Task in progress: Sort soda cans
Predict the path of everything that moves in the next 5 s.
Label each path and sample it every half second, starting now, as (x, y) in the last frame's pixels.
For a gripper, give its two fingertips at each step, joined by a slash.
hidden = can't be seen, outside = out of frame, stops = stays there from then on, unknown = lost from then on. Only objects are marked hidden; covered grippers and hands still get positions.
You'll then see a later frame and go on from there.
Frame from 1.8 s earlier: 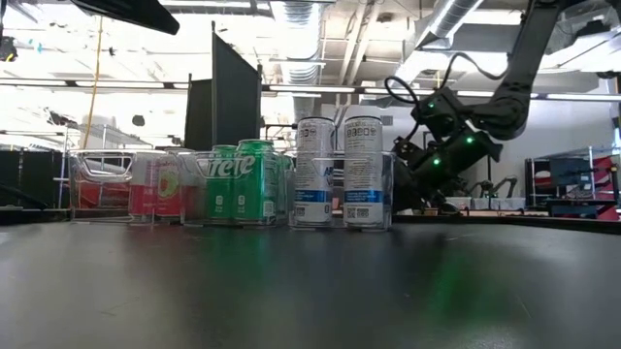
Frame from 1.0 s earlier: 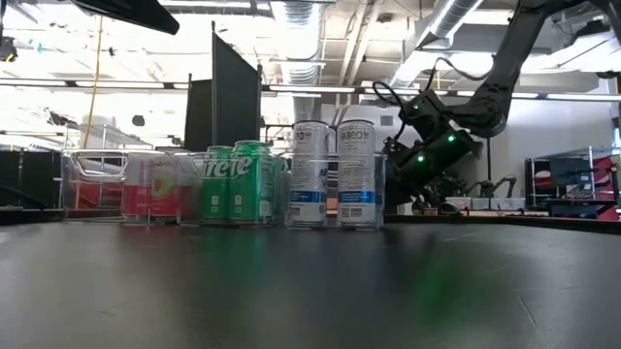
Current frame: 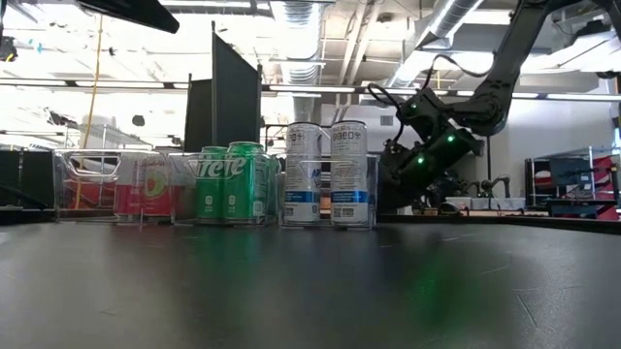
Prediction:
left gripper: (177, 30)/(179, 27) (189, 15)/(191, 12) (175, 37)/(177, 34) (144, 126)/(146, 124) (160, 141)/(162, 139) (172, 153)/(174, 151) (183, 164)/(185, 162) (190, 170)/(192, 168) (198, 167)/(200, 165) (202, 163)/(204, 162) (203, 152)/(205, 150)
right gripper: (370, 208)/(368, 207) (391, 190)/(389, 187) (389, 158)/(388, 155) (383, 134)/(382, 131) (384, 127)/(383, 124) stops

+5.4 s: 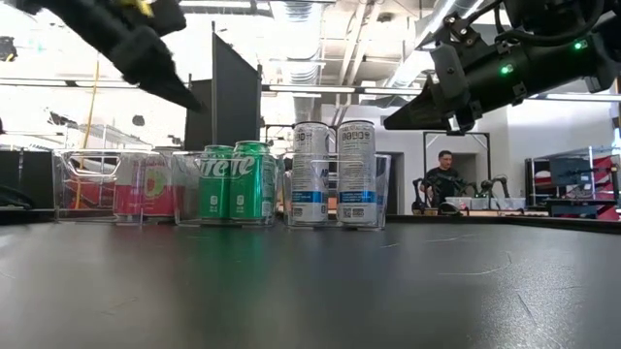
left gripper: (201, 111)/(203, 109) (157, 140)/(160, 138) (114, 169)/(116, 168) (132, 165)/(135, 164) (150, 161)/(153, 159) (169, 157)/(172, 155) (182, 166)/(185, 164) (182, 157)/(185, 155) (153, 67)/(154, 64) (102, 52)/(104, 49) (96, 55)/(98, 53)
right gripper: (384, 125)/(383, 122) (384, 124)/(383, 121) (384, 123)/(383, 120) (387, 134)/(386, 132) (390, 146)/(389, 143) (393, 157)/(392, 154) (392, 156)/(391, 153) (393, 141)/(392, 138) (439, 34)/(438, 31) (522, 54)/(521, 52) (532, 65)/(531, 62)

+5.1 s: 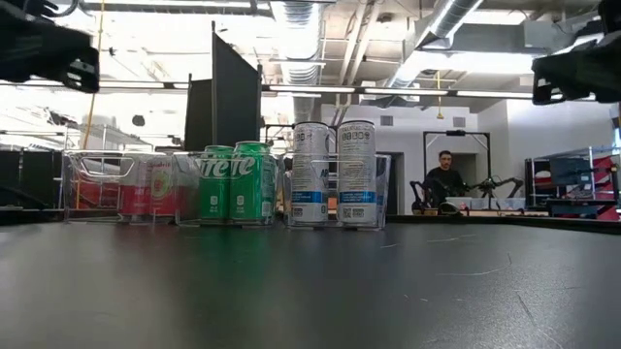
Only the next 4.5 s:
left gripper: (95, 55)/(97, 53) (132, 76)/(134, 74) (142, 82)/(144, 80) stops
right gripper: (534, 67)/(533, 64) (506, 80)/(506, 77) (485, 107)/(484, 104) (487, 102)/(486, 99) (489, 97)/(488, 94) (491, 92)/(490, 89) stops

